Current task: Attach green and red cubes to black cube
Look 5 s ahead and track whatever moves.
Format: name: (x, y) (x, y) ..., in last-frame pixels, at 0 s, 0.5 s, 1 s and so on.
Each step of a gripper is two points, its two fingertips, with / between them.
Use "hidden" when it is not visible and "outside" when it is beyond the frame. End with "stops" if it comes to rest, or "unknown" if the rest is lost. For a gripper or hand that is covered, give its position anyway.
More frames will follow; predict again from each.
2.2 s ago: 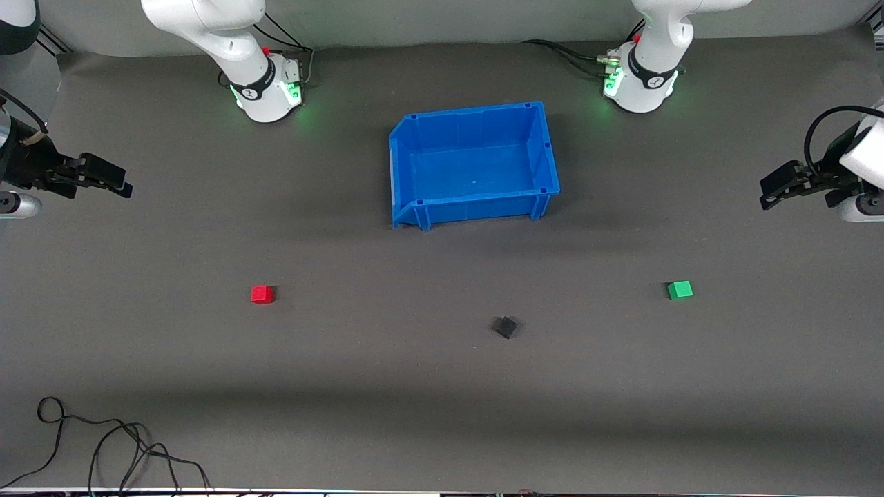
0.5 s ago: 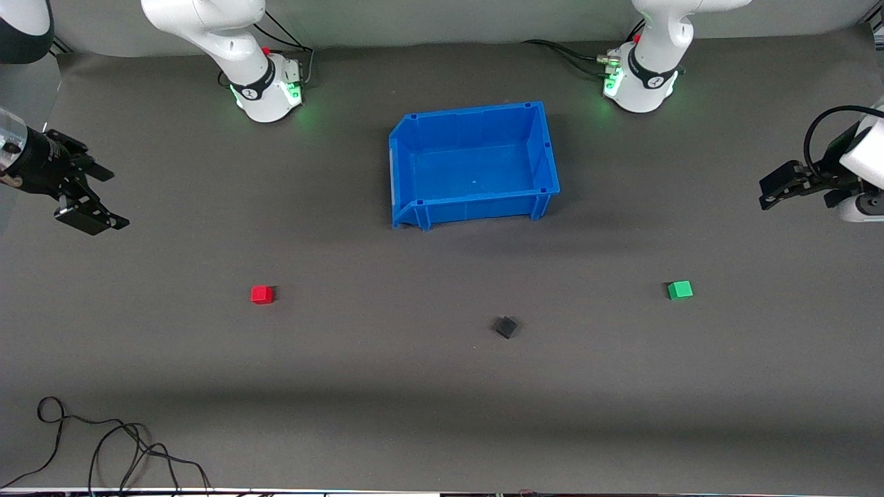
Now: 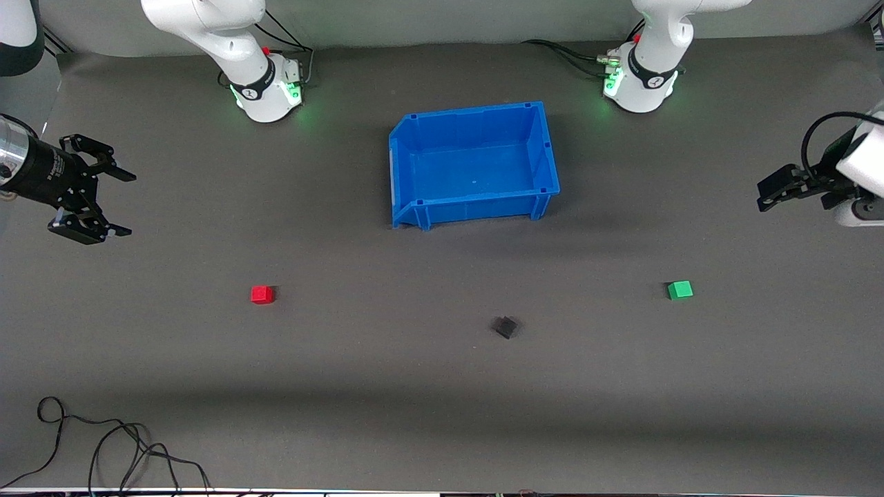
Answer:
red cube: (262, 294) (262, 294) (262, 294) (262, 294) (262, 294) (262, 294) (262, 294) (262, 295) (261, 296) (265, 299) (280, 304)
green cube: (680, 290) (680, 290) (680, 290) (680, 290) (680, 290) (680, 290) (680, 289) (680, 288) (682, 290) (667, 296) (619, 301)
robot's left gripper: (762, 208)/(820, 205) (750, 242)/(799, 229) (728, 278)/(771, 265) (689, 291)/(727, 281) (672, 293)/(708, 284) (665, 295)/(698, 288) (671, 296)/(698, 292) (673, 298)/(694, 295) (677, 300)/(692, 297) (674, 305)/(689, 299) (622, 309)/(634, 298)
robot's right gripper: (133, 182)/(129, 232) (153, 202)/(149, 250) (193, 236)/(187, 278) (237, 266)/(231, 302) (255, 280)/(251, 314) (260, 281)/(256, 315) (265, 287)/(263, 305) (263, 286)/(261, 308) (260, 290)/(259, 305) (259, 291)/(258, 305) (273, 297)/(272, 312)

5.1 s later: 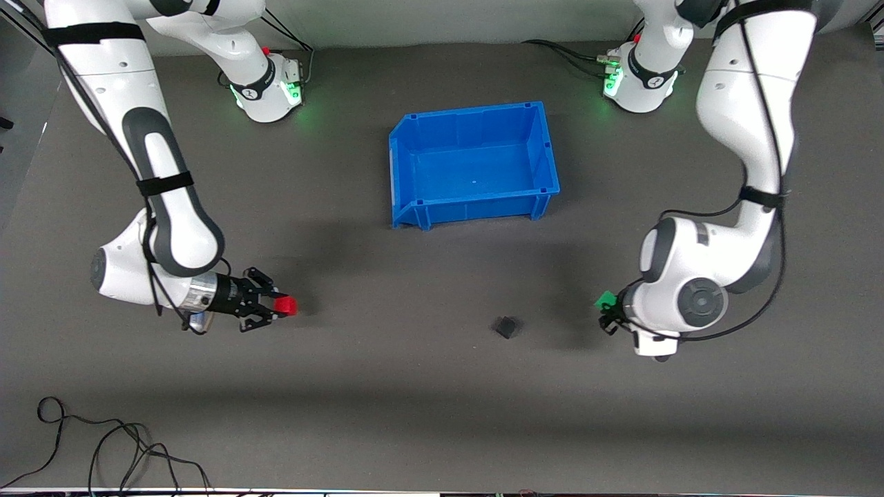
red cube: (285, 305) (335, 310) (385, 314) (395, 314) (402, 313) (430, 315) (448, 316) (455, 314) stops
green cube: (606, 302) (570, 316) (534, 329) (524, 330) (515, 330) (498, 324) (491, 322) (490, 322) (490, 323) (490, 319) (488, 316)
black cube: (506, 327) (507, 327) (508, 327) (504, 328) (499, 328) (484, 321) (476, 320) stops
robot's left gripper: (605, 313)/(615, 301) (560, 326)/(565, 311) (538, 341)/(538, 325) (527, 342)/(529, 327) (519, 343)/(521, 328) (503, 335)/(506, 320) (495, 333)/(497, 318) (495, 333)/(496, 318) (495, 334)/(496, 318) (496, 330)/(497, 315) (493, 329)/(495, 308)
robot's right gripper: (285, 299)/(284, 314) (329, 302)/(328, 318) (386, 307)/(384, 324) (400, 309)/(397, 325) (403, 307)/(400, 323) (431, 306)/(428, 322) (450, 311)/(447, 327) (460, 305)/(457, 321) (461, 306)/(459, 321) (461, 306)/(457, 326) (458, 300)/(452, 337)

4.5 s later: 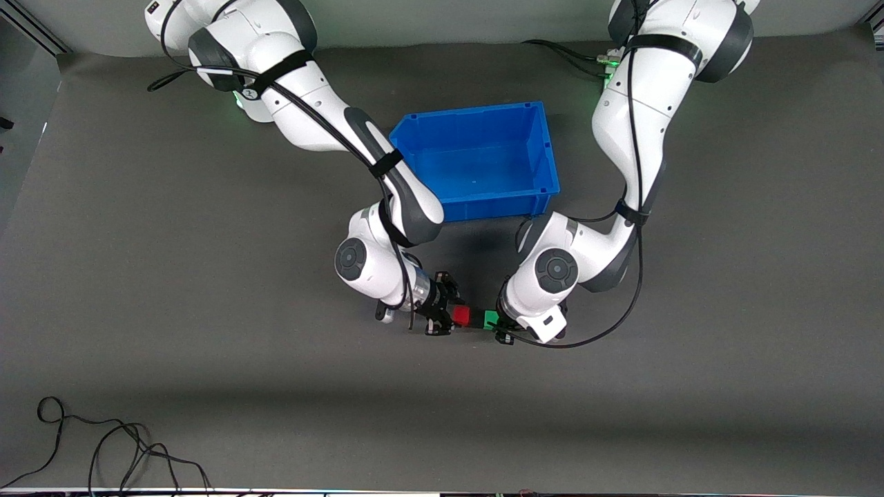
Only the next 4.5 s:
robot's left gripper: (496, 330)/(497, 315) (493, 328)/(495, 309) (526, 346)/(527, 308) (615, 332)/(628, 292) (698, 295)/(728, 259) (753, 242)/(802, 217) (791, 210)/(852, 203) (766, 192)/(829, 192) (756, 193)/(818, 193) (766, 200)/(828, 200)
robot's right gripper: (461, 306)/(458, 326) (458, 299)/(452, 336) (421, 296)/(421, 336) (348, 274)/(360, 316) (275, 240)/(300, 276) (192, 218)/(231, 243) (97, 213)/(145, 222) (73, 211)/(125, 212) stops

